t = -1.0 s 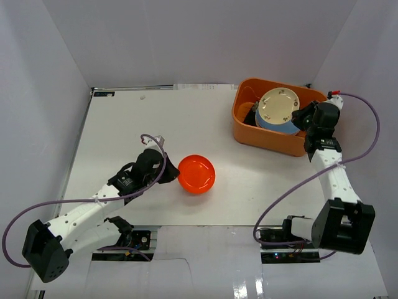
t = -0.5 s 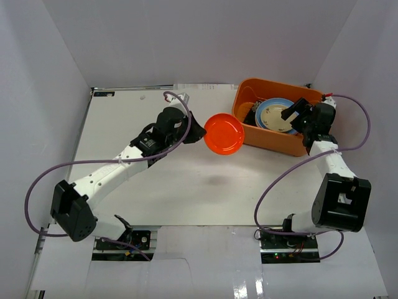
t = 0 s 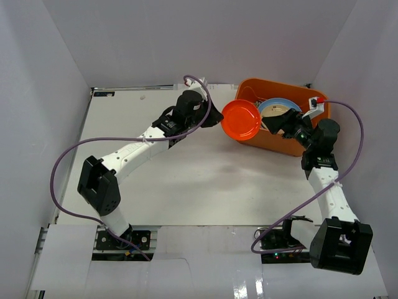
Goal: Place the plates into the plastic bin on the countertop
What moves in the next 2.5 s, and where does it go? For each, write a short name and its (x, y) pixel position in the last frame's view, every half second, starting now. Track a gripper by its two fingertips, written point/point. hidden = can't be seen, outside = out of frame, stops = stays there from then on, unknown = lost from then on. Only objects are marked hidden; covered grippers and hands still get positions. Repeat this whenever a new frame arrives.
orange plate: (241, 120) (249, 115) (269, 103) (282, 112) (276, 119) (275, 119)
robot's left gripper: (222, 117)/(223, 117) (228, 115)/(230, 115) (174, 142)/(193, 147) (156, 149)/(177, 154) (155, 149)/(176, 154) (149, 142)/(170, 147)
robot's right gripper: (263, 118)/(275, 120) (261, 120)/(261, 120) (282, 105)/(282, 105) (289, 113)/(295, 117) (295, 100)/(310, 111) (267, 118)/(282, 116)

